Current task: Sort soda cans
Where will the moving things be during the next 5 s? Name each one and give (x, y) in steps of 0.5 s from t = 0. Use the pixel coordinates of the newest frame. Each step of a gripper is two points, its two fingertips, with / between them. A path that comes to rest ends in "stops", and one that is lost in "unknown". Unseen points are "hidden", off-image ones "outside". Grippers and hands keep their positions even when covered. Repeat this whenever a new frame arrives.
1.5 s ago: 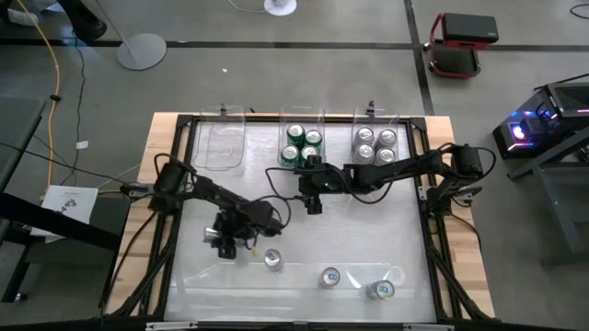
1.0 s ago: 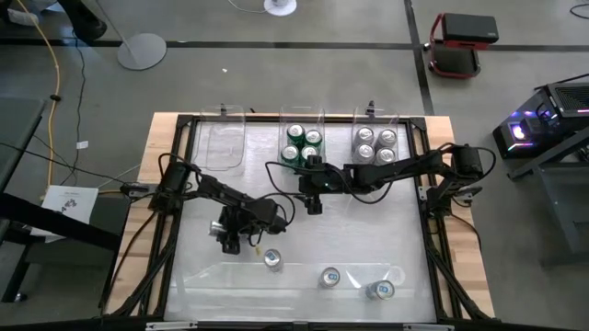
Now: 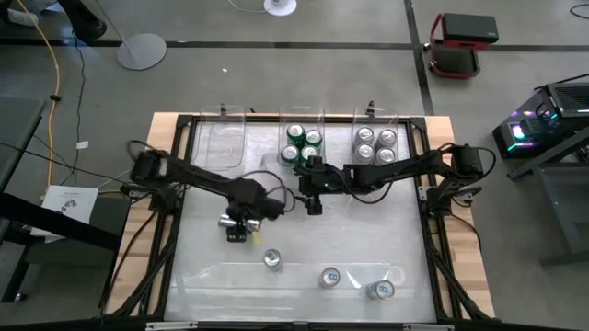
robot's left gripper: (233, 210)/(232, 228) (214, 216)/(215, 234) (221, 214)/(222, 231) (231, 214)/(232, 231) (227, 220)/(229, 232) (210, 213)/(215, 225) (218, 218)/(225, 230) (218, 217)/(226, 229) (218, 222)/(225, 235) (212, 212)/(217, 229) (216, 213)/(215, 231)
robot's right gripper: (294, 197)/(295, 176) (295, 197)/(295, 176) (293, 197)/(295, 176) (293, 198)/(295, 178) (306, 197)/(310, 177) (306, 192)/(309, 170) (306, 194)/(309, 172) stops

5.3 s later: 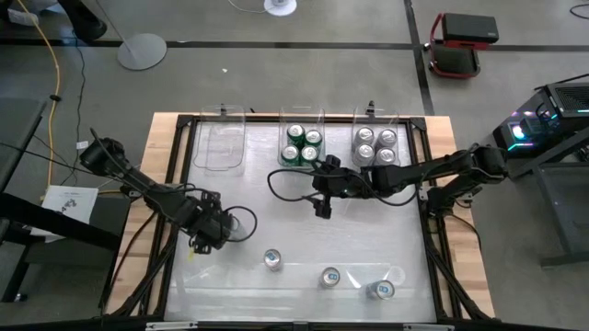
robot's left gripper: (218, 213)/(214, 234) (235, 219)/(229, 240) (235, 212)/(230, 233) (242, 213)/(236, 234) (242, 213)/(238, 231) (240, 203)/(244, 217) (217, 146)/(228, 157) (196, 138)/(208, 147) (204, 147)/(215, 155) (206, 153)/(219, 162) (209, 154)/(221, 163)

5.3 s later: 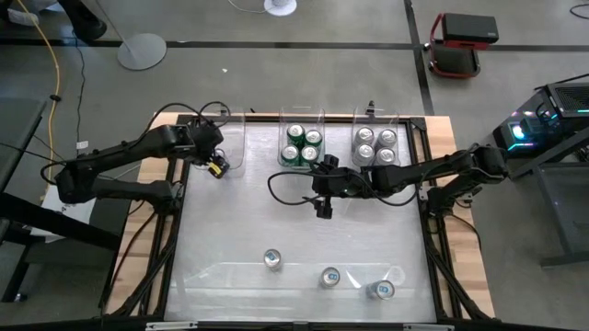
robot's left gripper: (208, 154)/(220, 163) (215, 149)/(226, 159) (216, 150)/(226, 159) (215, 151)/(227, 163) (216, 154)/(225, 163) (205, 155)/(215, 163) (203, 157)/(216, 167) (201, 152)/(215, 163) (195, 145)/(208, 157) (201, 151)/(213, 164) (209, 145)/(222, 159)
robot's right gripper: (302, 197)/(306, 175) (302, 197)/(306, 175) (302, 197)/(306, 175) (302, 197)/(306, 175) (302, 197)/(306, 175) (302, 197)/(306, 175) (302, 197)/(306, 175) (300, 196)/(303, 173) (283, 216)/(283, 193) (267, 257)/(267, 232) (261, 261)/(267, 238)

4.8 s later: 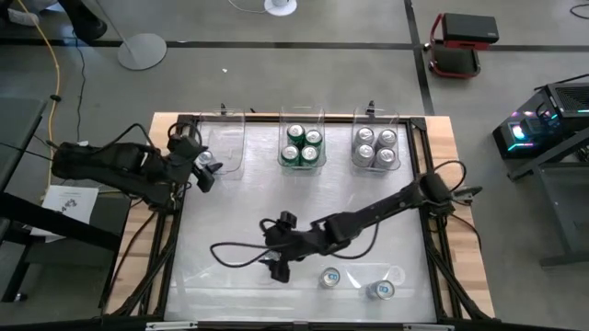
slim silver-blue can: (273, 259) hidden hidden hidden (250, 196) (243, 161) (235, 150) (231, 157) (231, 161) stops
robot's left gripper: (208, 148)/(221, 162) (210, 145)/(223, 159) (210, 146)/(223, 160) (210, 146)/(223, 160) (212, 151)/(224, 166) (205, 143)/(217, 158) (191, 128)/(204, 143) (196, 133)/(209, 148) (200, 138)/(212, 153) stops
robot's right gripper: (259, 261)/(264, 237) (264, 268)/(271, 245) (267, 272)/(274, 249) (268, 266)/(272, 251) (260, 235)/(260, 221) (245, 160)/(246, 146) (230, 144)/(231, 132) (229, 157)/(231, 145) (227, 160)/(229, 148) (230, 166)/(232, 155) (230, 168)/(232, 155)

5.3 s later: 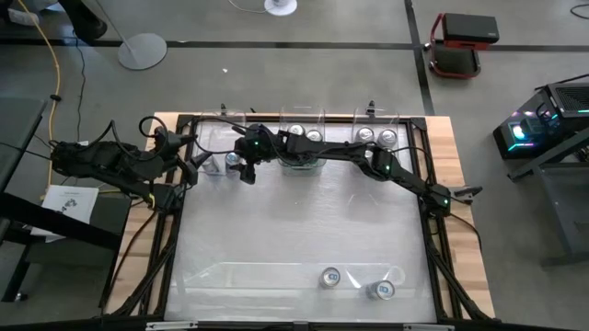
robot's right gripper: (230, 168)/(232, 155) (227, 167)/(228, 154) (225, 170)/(227, 155) (225, 172)/(226, 157) (223, 168)/(225, 153) (223, 167)/(225, 152) (222, 164)/(223, 153) (222, 163)/(223, 152) (222, 168)/(224, 155) (220, 167)/(222, 153) (214, 148)/(219, 132)

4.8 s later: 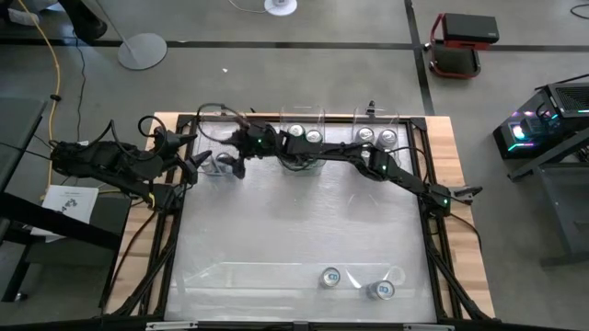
slim silver-blue can: (329, 278) (329, 278) (329, 278) (329, 278) (329, 278) (329, 278) (329, 278) (329, 278) (328, 279) (318, 271) (273, 232)
robot's left gripper: (198, 135)/(211, 150) (204, 140)/(216, 155) (225, 155)/(233, 174) (237, 174)/(243, 195) (257, 196)/(260, 219) (259, 195)/(262, 218) (259, 195)/(262, 218) (259, 195)/(262, 218) (259, 195)/(262, 218) (259, 195)/(262, 218) (240, 191)/(242, 214)
robot's right gripper: (218, 159)/(221, 144) (225, 161)/(228, 143) (273, 180)/(273, 161) (331, 207)/(337, 184) (352, 266)/(357, 245) (335, 294)/(335, 272) (328, 290)/(327, 269) (330, 283)/(329, 257) (330, 291)/(327, 265) (319, 276)/(317, 261) (263, 226)/(260, 211)

